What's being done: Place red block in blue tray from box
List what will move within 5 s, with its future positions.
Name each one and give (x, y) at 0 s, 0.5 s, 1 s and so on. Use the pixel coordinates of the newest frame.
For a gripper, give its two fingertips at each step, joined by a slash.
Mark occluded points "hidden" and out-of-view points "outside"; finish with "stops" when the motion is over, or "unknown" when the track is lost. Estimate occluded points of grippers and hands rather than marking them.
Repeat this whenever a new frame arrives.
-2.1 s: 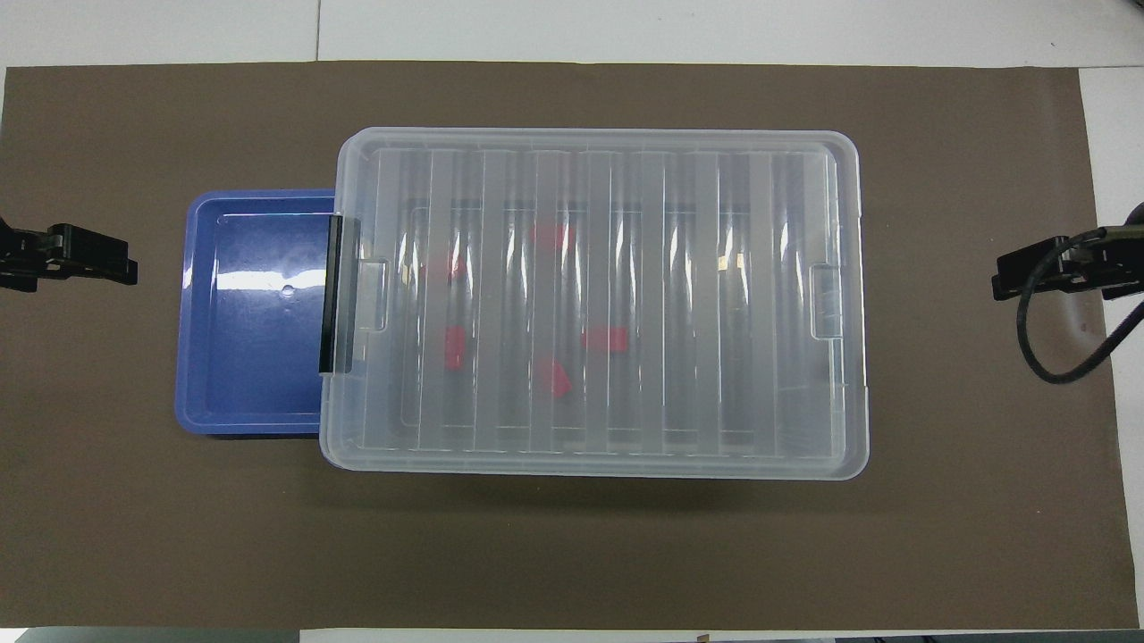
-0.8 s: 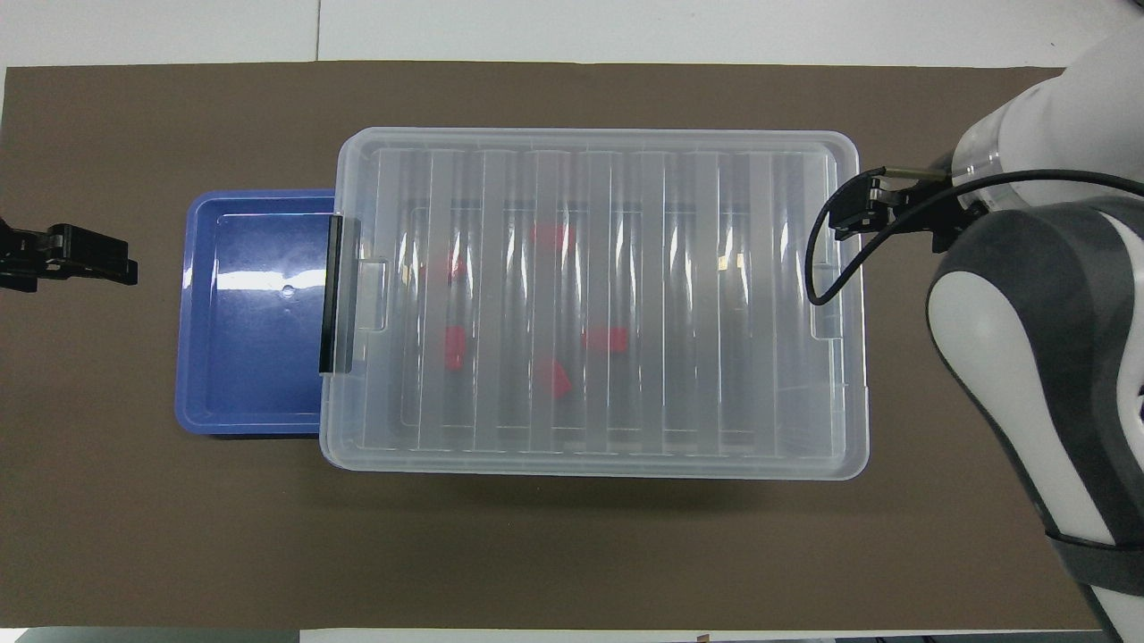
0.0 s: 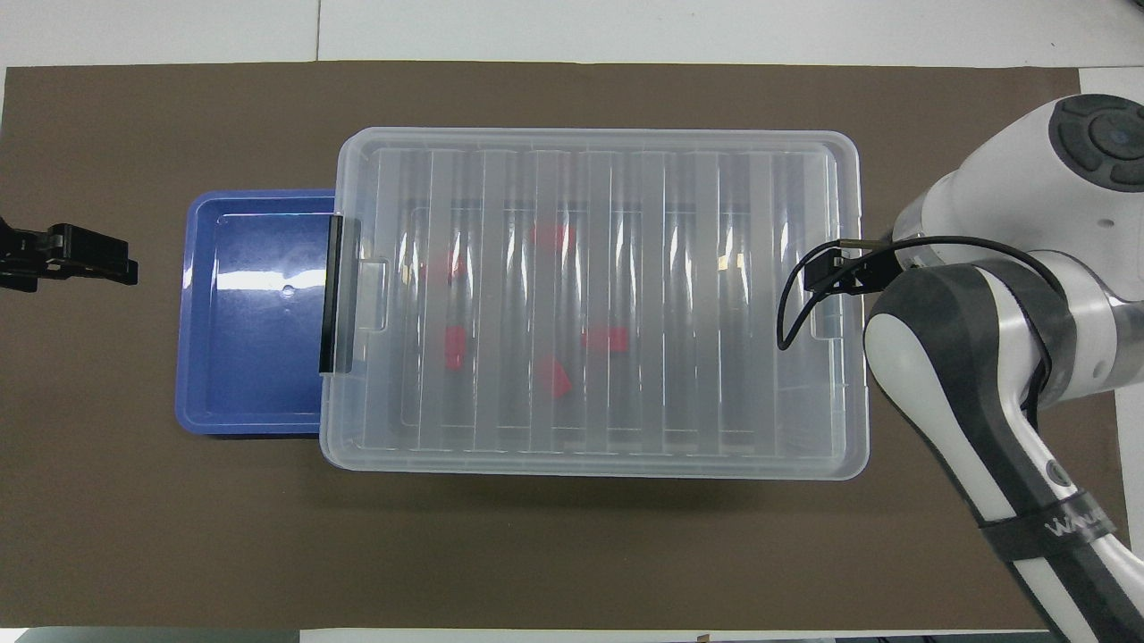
clear plastic lid: (597, 302) (607, 302) (641, 302) (690, 303) (727, 305) (752, 307) (765, 307) (776, 307) stops
robot's left gripper: (121, 269)/(25, 278) (121, 269)/(25, 278) (121, 269)/(25, 278) (121, 269)/(25, 278) (121, 269)/(25, 278) (122, 272)/(26, 280) (138, 276)/(42, 282) (278, 285)/(189, 283) (404, 309)/(324, 308) (458, 320)/(387, 320) (473, 332)/(407, 334)
robot's right gripper: (901, 291)/(823, 284) (921, 307)/(844, 303) (965, 301)/(887, 301) (1012, 295)/(936, 299) (1054, 296)/(978, 304) (1076, 298)/(1001, 307) (1090, 298)/(1014, 309) (1103, 297)/(1028, 309) (1111, 290)/(1035, 302) (1137, 271)/(1054, 284) outside/(1061, 274)

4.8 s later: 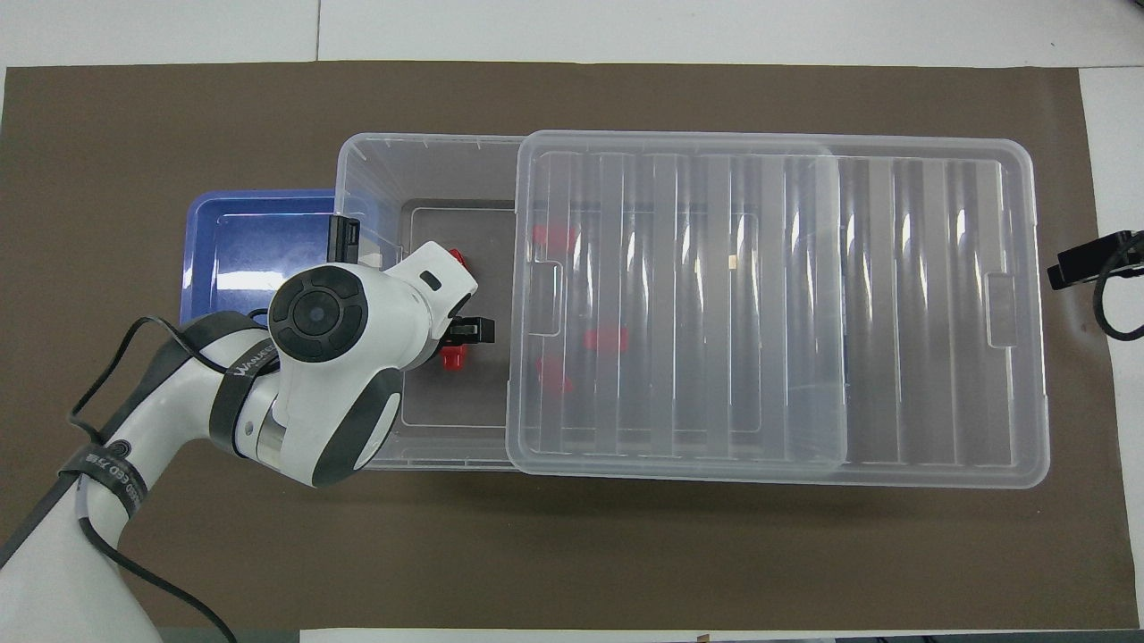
red block: (452, 348) (452, 348) (453, 348) (453, 348) (425, 340) (378, 334) (290, 321) (234, 310) (256, 304) (276, 303) (279, 304)
robot's left gripper: (472, 328)/(405, 330) (474, 337)/(409, 339) (477, 335)/(424, 338) (465, 337)/(443, 340) (431, 326)/(406, 330) (388, 325)/(361, 331) (312, 310)/(284, 316) (226, 296)/(198, 301) (267, 290)/(243, 294) (284, 292)/(261, 296) (290, 283)/(237, 292)
robot's right gripper: outside/(1063, 273) outside/(1053, 281) outside/(1050, 286) outside/(1050, 286) outside/(1055, 286) outside/(1059, 285) outside/(1094, 275) outside/(1133, 285) outside (1100, 319)/(1100, 319) (1045, 320)/(1044, 320)

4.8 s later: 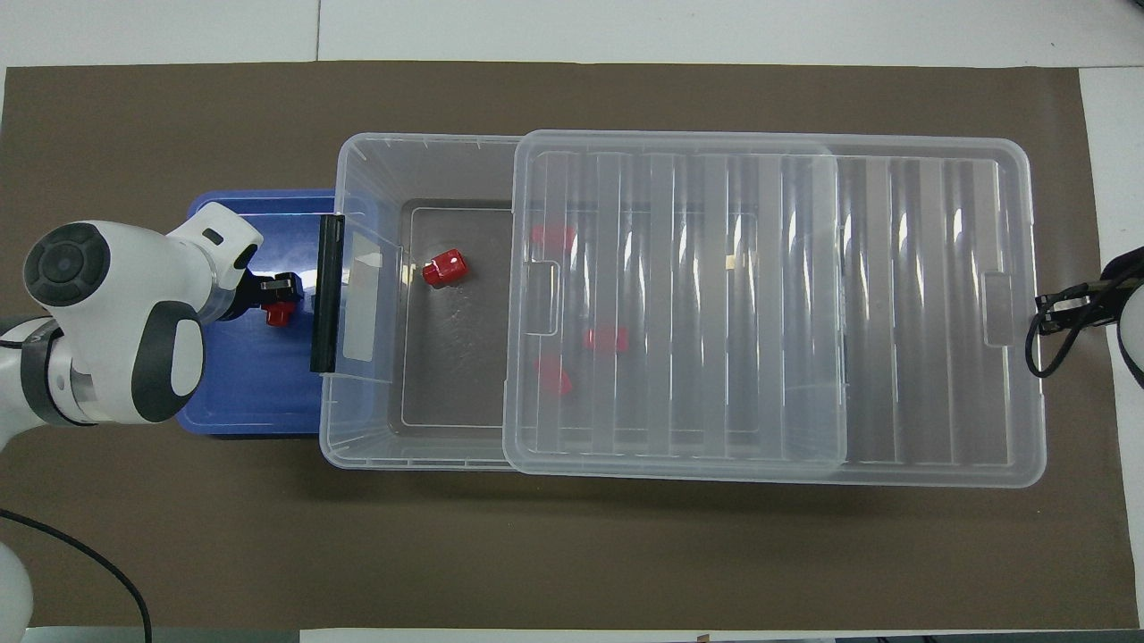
clear plastic lid: (772, 307) (739, 305) (707, 304) (666, 302) (637, 302) (625, 302) (606, 302) stops
robot's left gripper: (289, 289)/(254, 295) (258, 263)/(185, 275) (194, 240)/(107, 254) (160, 249)/(68, 265) (159, 257)/(66, 273) stops
robot's right gripper: (1049, 321)/(1049, 321) (1016, 319)/(1016, 319) (971, 314)/(971, 314) (931, 312)/(930, 312) (899, 312)/(898, 312) (895, 313)/(894, 313) (872, 310)/(871, 310) (878, 316)/(872, 316) (966, 316)/(947, 316) (1117, 294)/(1017, 288) (1131, 288)/(1029, 280)

